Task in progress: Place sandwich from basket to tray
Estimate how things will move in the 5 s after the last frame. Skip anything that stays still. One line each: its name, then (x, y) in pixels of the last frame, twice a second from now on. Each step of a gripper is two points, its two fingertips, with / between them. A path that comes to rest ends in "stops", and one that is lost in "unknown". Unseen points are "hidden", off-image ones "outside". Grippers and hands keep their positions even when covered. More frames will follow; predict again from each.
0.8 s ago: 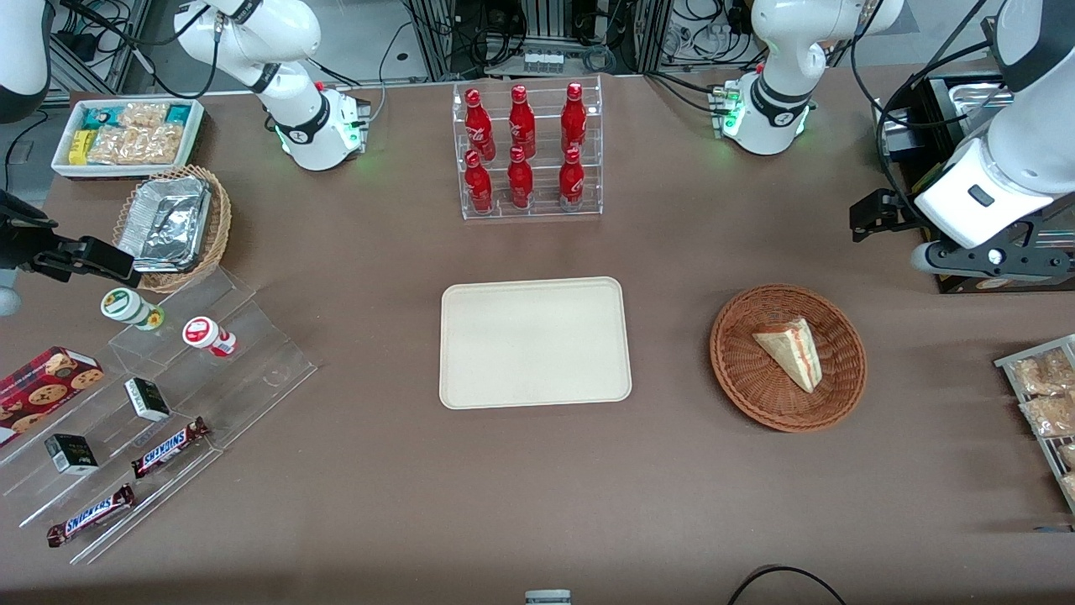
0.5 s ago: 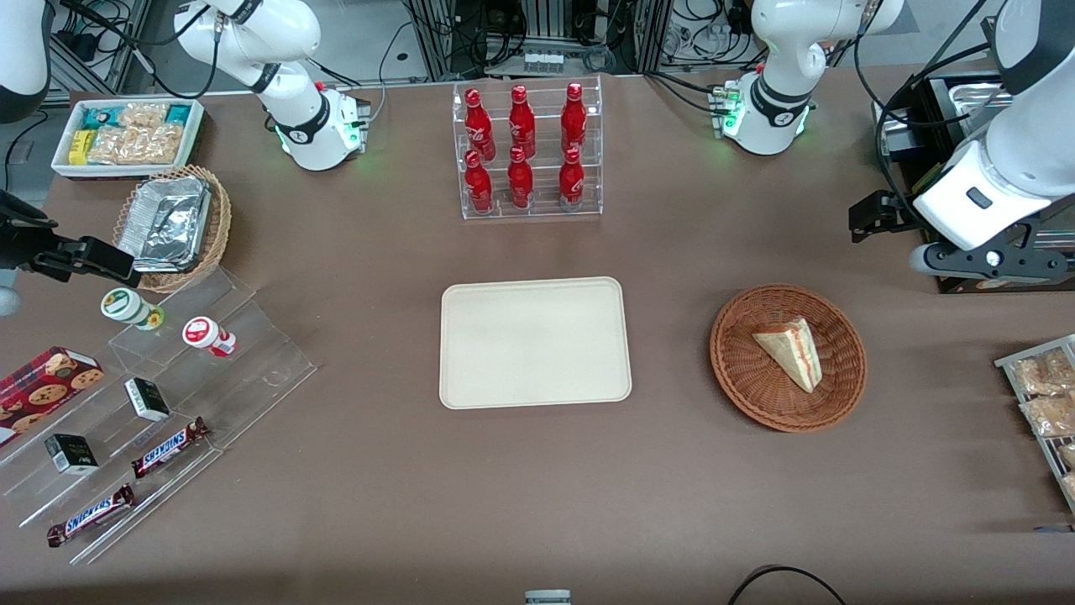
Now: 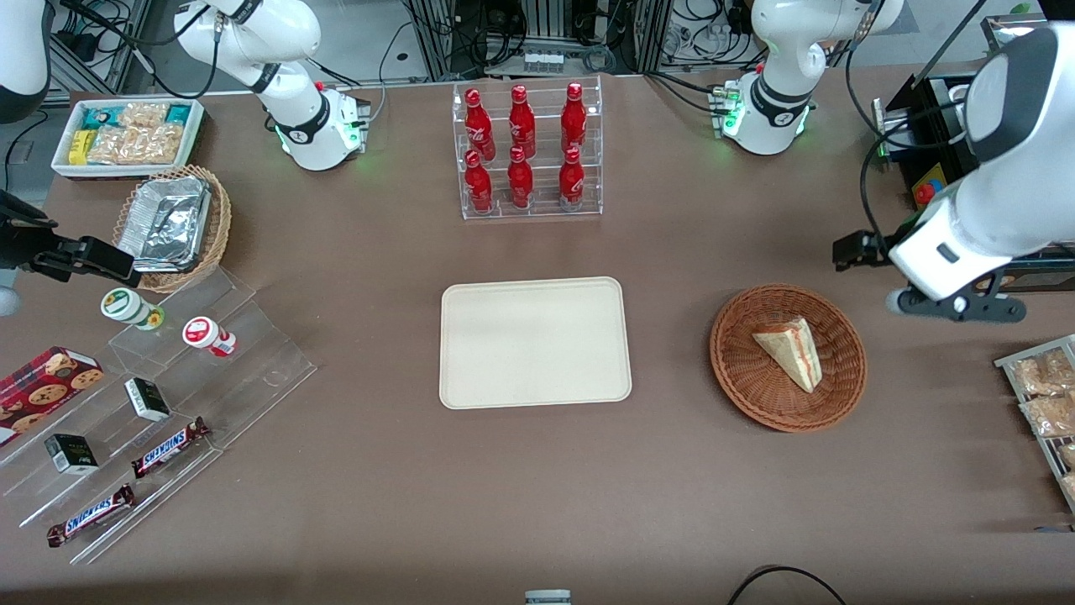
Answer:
triangular sandwich: (791, 351) (791, 351) (791, 351) (791, 351) (791, 351) (791, 351) (791, 351) (791, 351) (790, 351) (755, 352) (684, 352)
gripper: (840, 267)/(906, 273) (817, 310)/(875, 314) (798, 330)/(850, 325) (793, 346)/(835, 325) (801, 346)/(838, 323) (795, 347)/(828, 320) (787, 350)/(817, 321) (781, 350)/(809, 322) (784, 344)/(796, 332) (775, 338)/(781, 333) (715, 330)/(723, 327)

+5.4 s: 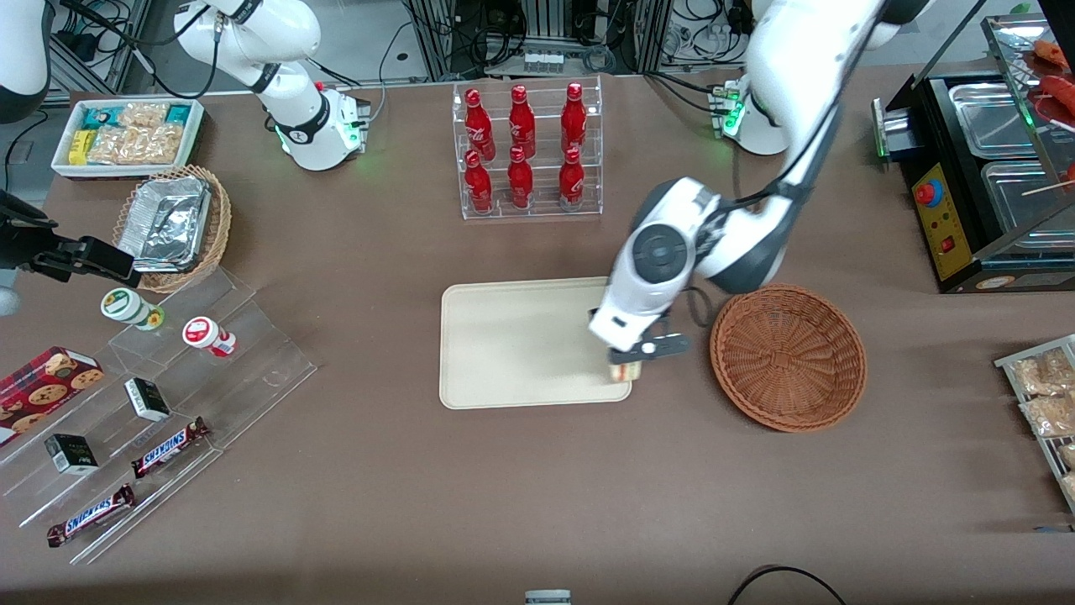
triangular sandwich: (623, 353) (571, 348) (538, 343) stops
gripper: (620, 325)/(629, 323) (554, 327)/(562, 325) (530, 324)/(537, 322) (527, 321)/(535, 319) (515, 326)/(545, 316) (506, 327)/(550, 313) (501, 322)/(550, 312) (550, 329)/(603, 319) (650, 332)/(707, 328) (765, 296)/(827, 298) (821, 249)/(887, 251)

